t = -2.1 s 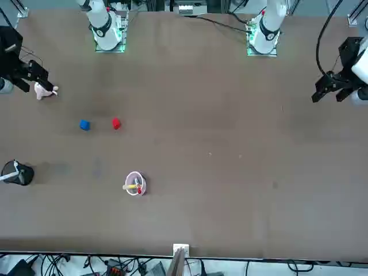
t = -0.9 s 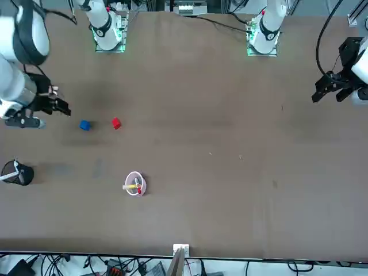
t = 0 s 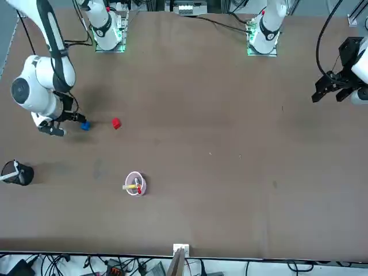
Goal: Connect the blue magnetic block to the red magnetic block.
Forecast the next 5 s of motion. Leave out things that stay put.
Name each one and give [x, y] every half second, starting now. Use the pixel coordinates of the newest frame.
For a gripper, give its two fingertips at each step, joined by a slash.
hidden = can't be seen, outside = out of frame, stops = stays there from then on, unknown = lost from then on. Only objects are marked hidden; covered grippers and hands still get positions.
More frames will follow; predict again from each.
blue magnetic block: [85, 125] [85, 125] [85, 125] [85, 125] [87, 128] [90, 129] stops
left gripper: [86, 121]/[73, 120] [87, 123]/[76, 121] [89, 126]/[78, 123] [91, 128]/[81, 124] [93, 129]/[84, 126] [96, 130]/[87, 127] [97, 130]/[89, 127] [98, 131]/[89, 127] [98, 130]/[87, 127] [100, 128]/[88, 126] [114, 123]/[102, 124]

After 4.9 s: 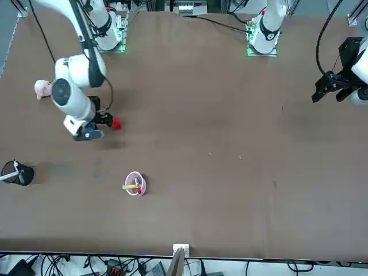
red magnetic block: [116, 123] [116, 123] [116, 123] [115, 124] [112, 127] [109, 129] [106, 129] [103, 130] [101, 131] stops
left gripper: [112, 124]/[99, 124] [121, 120]/[110, 124] [122, 120]/[112, 125] [121, 122]/[111, 126] [117, 126]/[108, 126] [114, 129]/[105, 126] [110, 132]/[105, 126] [106, 135]/[105, 125] [104, 137]/[104, 125] stops

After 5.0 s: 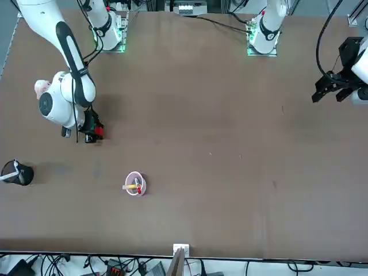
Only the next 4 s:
left gripper: [102, 138]/[102, 126] [101, 137]/[102, 125] [101, 136]/[102, 124] [101, 139]/[102, 120] [101, 140]/[98, 121] [89, 135]/[79, 114] [76, 126]/[58, 115] [59, 114]/[39, 112] [52, 105]/[31, 103]

